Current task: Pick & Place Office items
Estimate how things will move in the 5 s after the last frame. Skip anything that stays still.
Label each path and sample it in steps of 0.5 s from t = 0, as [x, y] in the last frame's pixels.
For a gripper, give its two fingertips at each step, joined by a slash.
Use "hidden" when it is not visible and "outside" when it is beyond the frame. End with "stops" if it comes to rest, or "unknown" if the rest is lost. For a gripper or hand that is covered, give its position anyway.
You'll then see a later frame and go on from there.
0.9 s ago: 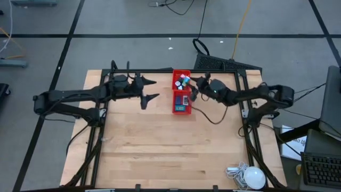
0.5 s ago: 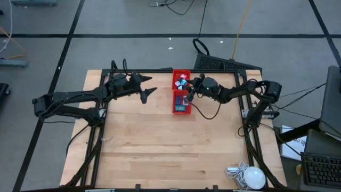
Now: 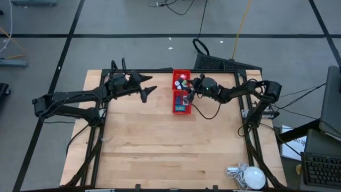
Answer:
robot's left gripper: [153, 77]/[157, 86] [141, 76]/[146, 86] [132, 87]/[135, 96] [127, 91]/[130, 100] [132, 97]/[134, 106] stops
robot's right gripper: [182, 86]/[186, 81] [189, 82]/[193, 76] [206, 76]/[210, 70] [215, 80]/[219, 74] [223, 85]/[226, 78] [216, 101]/[216, 93] [217, 105]/[217, 97] [212, 108]/[212, 101] [213, 100]/[216, 93] stops

